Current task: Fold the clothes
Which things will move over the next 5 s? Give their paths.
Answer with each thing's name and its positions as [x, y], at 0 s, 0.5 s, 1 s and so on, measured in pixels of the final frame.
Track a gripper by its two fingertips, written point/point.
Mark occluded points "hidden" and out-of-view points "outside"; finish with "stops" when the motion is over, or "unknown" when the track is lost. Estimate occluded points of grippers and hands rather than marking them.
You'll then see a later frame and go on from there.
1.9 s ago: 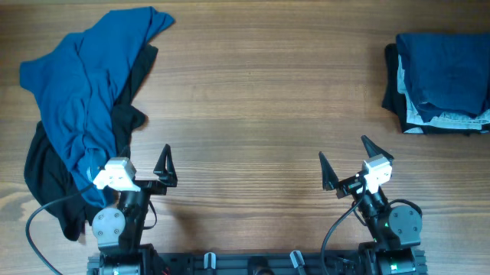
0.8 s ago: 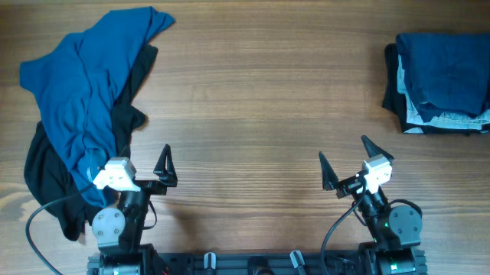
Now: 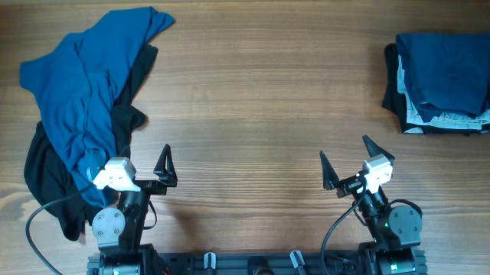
blue polo shirt: [87, 90] [87, 90] [87, 90] [87, 90] [87, 90] [87, 90] [87, 90] [87, 90] [87, 90] [96, 78] [110, 58]
robot's left gripper: [130, 145]/[167, 145] [130, 145]/[167, 145] [140, 145]/[175, 149] [144, 137]/[178, 139] [150, 125]/[181, 120] [146, 113]/[179, 106] [107, 145]/[140, 122] [83, 168]/[109, 141] [84, 173]/[104, 157] [103, 160]/[103, 160] [113, 58]/[113, 58]
robot's right gripper: [322, 152]/[361, 137] [324, 150]/[364, 135] [324, 150]/[365, 133] [323, 145]/[364, 127] [312, 128]/[348, 108] [299, 103]/[329, 86] [296, 98]/[325, 90] [293, 99]/[321, 93] [292, 99]/[320, 94] [292, 99]/[321, 93] [288, 97]/[312, 90]

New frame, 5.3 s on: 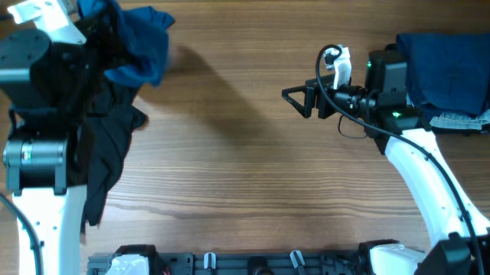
blue polo shirt: [119, 46] [155, 63] [167, 66] [154, 77] [142, 88] [143, 87] [147, 83] [152, 79] [164, 81] [177, 82] [217, 129]
robot's left gripper: [112, 7]/[112, 7] outside outside outside outside outside outside outside outside outside [87, 73]/[109, 61]
robot's right gripper: [284, 93]/[305, 84] [286, 91]/[306, 79] [282, 98]/[296, 84] [256, 109]/[271, 94] [217, 141]/[233, 127] [198, 139]/[214, 121] [199, 128]/[217, 111] [188, 150]/[198, 129] [190, 127]/[190, 127] [293, 91]/[293, 91] [310, 107]/[311, 107]

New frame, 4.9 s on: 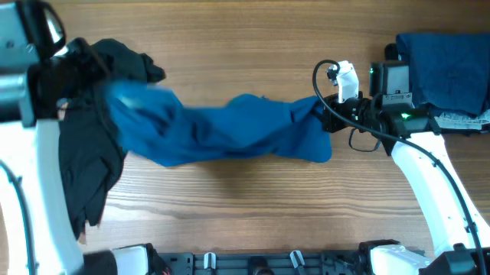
blue polo shirt: [216, 129] [222, 130] [229, 131] [231, 131] [231, 131] [232, 123] [231, 116] [227, 119] [222, 121] [231, 114] [256, 96]
robot's left gripper: [82, 72]/[101, 60] [170, 74]/[195, 82] [210, 114]/[233, 119] [217, 128]/[238, 135] [223, 141]/[223, 141] [215, 74]/[215, 74] [177, 25]/[178, 25] [170, 19]/[170, 19] [162, 23]/[162, 23] [163, 27]/[163, 27] [144, 21]/[144, 21]
robot's right gripper: [310, 107]/[310, 107] [310, 107]/[310, 107] [310, 107]/[310, 107] [310, 107]/[310, 106] [310, 107]/[311, 106] [310, 103]/[310, 103] [316, 116]/[317, 116] [291, 171]/[296, 171] [285, 106]/[309, 105] [293, 123]/[295, 123] [363, 76]/[364, 76]

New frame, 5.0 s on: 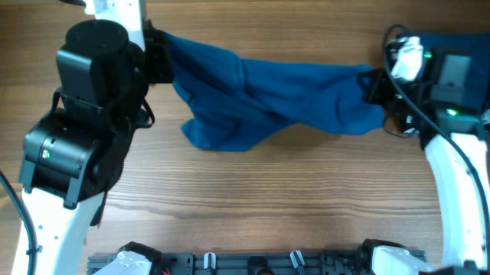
blue polo shirt: [257, 96] [237, 93] [232, 96] [234, 114] [235, 133] [236, 137] [236, 137] [230, 134] [224, 126] [218, 115] [229, 117]
robot's left gripper: [148, 23]/[148, 23] [104, 16]/[104, 16] [124, 43]/[124, 43] [133, 49]/[133, 49] [134, 43]/[134, 43] [140, 39]/[140, 39] [139, 39]/[139, 39] [139, 38]/[139, 38] [81, 30]/[81, 30] [2, 37]/[2, 36] [1, 50]/[2, 50]
robot's right gripper: [359, 77]/[359, 77] [370, 95]/[372, 96] [365, 95]/[365, 95] [342, 143]/[352, 147] [342, 139]/[353, 144] [311, 164]/[322, 167] [308, 169]/[318, 172] [304, 155]/[305, 155] [358, 75]/[358, 75] [443, 50]/[443, 50] [488, 38]/outside

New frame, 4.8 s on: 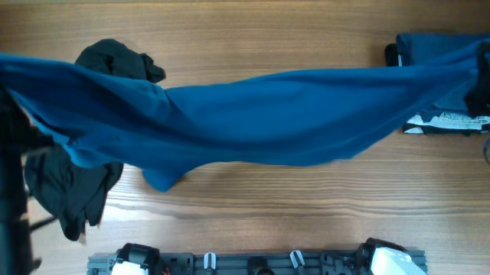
blue polo shirt: [215, 115] [256, 121] [260, 39] [247, 59] [256, 76] [257, 98] [256, 114] [257, 115] [257, 113] stops
robot's left gripper: outside outside outside [126, 25]/[126, 25] [130, 75]/[130, 75] [127, 122]/[127, 122] [142, 154]/[142, 154] [137, 116]/[137, 116] [135, 117]/[135, 117] [131, 113]/[132, 113] [114, 113]/[139, 102]
robot's right gripper: [483, 44]/[483, 44] outside outside [406, 19]/[406, 19] [414, 65]/[414, 65] [412, 115]/[413, 115] [402, 150]/[402, 151] [405, 125]/[406, 125] [397, 132]/[397, 132] [397, 121]/[397, 122] [382, 111]/[402, 123]

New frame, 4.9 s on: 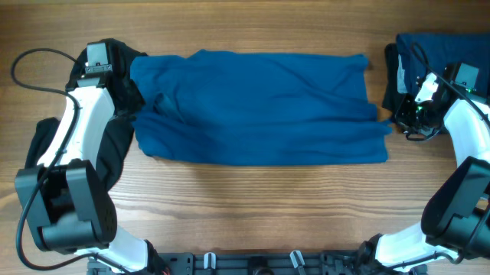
robot's left gripper: [124, 109]/[131, 106] [103, 99]/[138, 84] [137, 21]/[175, 17] [155, 44]/[185, 47] [164, 59]/[173, 61] [160, 46]/[160, 46] [164, 65]/[164, 65] [160, 98]/[180, 98] [147, 100]/[175, 97] [148, 99]/[175, 96] [157, 97]/[166, 96]
robot's right gripper: [391, 117]/[394, 119] [386, 86]/[408, 98] [373, 40]/[401, 44] [350, 52]/[376, 55] [349, 52]/[375, 55] [350, 51]/[375, 54] [349, 52]/[375, 55] [349, 55]/[374, 58] [346, 50]/[368, 52] [333, 57]/[350, 59] [353, 53]/[353, 54]

